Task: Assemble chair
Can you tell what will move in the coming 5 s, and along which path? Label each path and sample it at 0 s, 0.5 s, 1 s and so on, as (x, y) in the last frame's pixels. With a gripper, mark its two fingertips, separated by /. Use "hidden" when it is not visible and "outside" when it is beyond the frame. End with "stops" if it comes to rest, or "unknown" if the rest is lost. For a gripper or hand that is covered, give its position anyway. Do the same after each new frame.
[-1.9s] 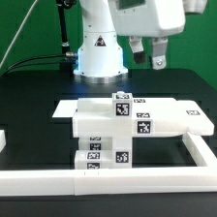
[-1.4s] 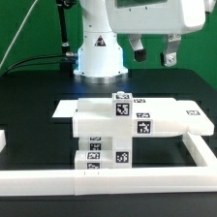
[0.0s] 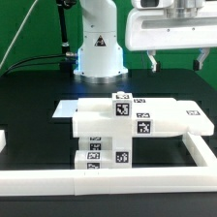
white cube chair nut: hidden hidden hidden hidden hidden hidden hidden hidden (143, 76) (132, 71) (124, 65)
gripper: (161, 71)/(194, 70) (155, 80)/(187, 78) (146, 106)/(176, 105) (144, 108)/(175, 107) (142, 121)/(172, 121) (149, 121)/(166, 121) (151, 121)/(164, 121) (151, 120)/(163, 119) (135, 70)/(150, 68) (126, 73)/(141, 72) (116, 65)/(133, 64)

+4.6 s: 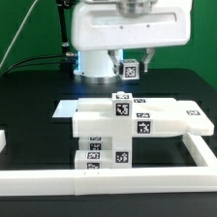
white cube chair nut: (130, 70) (124, 66) (124, 73) (123, 80) (122, 85) (121, 89) stops
gripper: (119, 71)/(135, 70) (116, 65)/(133, 65) (113, 81)/(130, 80) (113, 87)/(130, 86) (114, 90)/(130, 89) (113, 93)/(129, 93) (103, 93)/(138, 93) (101, 93)/(139, 92) (102, 90)/(140, 87) (110, 91)/(131, 89) (112, 90)/(129, 90)

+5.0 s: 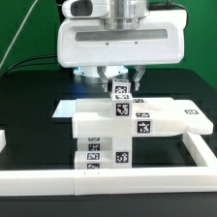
white cube chair nut: (121, 89) (119, 89) (116, 89) (116, 90) (116, 90) (116, 90) (117, 90) (118, 90) (119, 90) (121, 91) (121, 91)
gripper: (112, 90)/(129, 90) (113, 90)/(129, 91) (110, 89)/(124, 92) (105, 88)/(130, 94) (96, 86)/(132, 87) (99, 89)/(136, 87) (105, 89)/(127, 88) (109, 88)/(125, 88) (110, 88)/(125, 89) (112, 87)/(125, 89) (107, 88)/(142, 89)

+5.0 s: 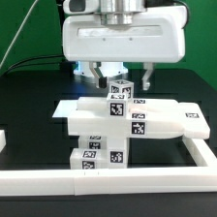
gripper: (107, 88)/(142, 89) (105, 90)/(143, 89) (107, 91)/(136, 89) (114, 90)/(130, 90) (114, 90)/(130, 91) (109, 90)/(144, 91) (107, 92)/(143, 90) (108, 92)/(138, 90) (115, 92)/(132, 92) (116, 91)/(132, 93) (119, 92)/(131, 93)

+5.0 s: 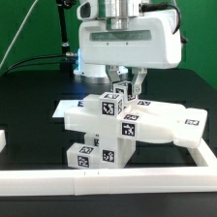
white cube chair nut: (125, 93) (126, 93) (126, 93) (126, 93) (126, 93) (127, 93) (127, 93) (127, 93) (128, 93) (132, 93) (131, 94)
gripper: (119, 92)/(131, 93) (109, 91)/(142, 93) (103, 93)/(141, 93) (114, 93)/(136, 93) (118, 93)/(134, 93) (119, 93)/(134, 93) (117, 92)/(138, 95) (110, 91)/(148, 91) (110, 93)/(147, 91) (119, 92)/(143, 91) (123, 92)/(140, 92)

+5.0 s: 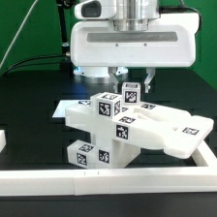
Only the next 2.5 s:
white cube chair nut: (131, 94) (129, 94) (128, 93) (125, 93) stops
white chair assembly with tags: (131, 130) (129, 129) (126, 128) (118, 127) (116, 126) (116, 126)
gripper: (123, 92)/(140, 92) (125, 91)/(140, 93) (128, 91)/(141, 93) (128, 91)/(136, 94) (125, 88)/(142, 95) (136, 52)/(156, 54)

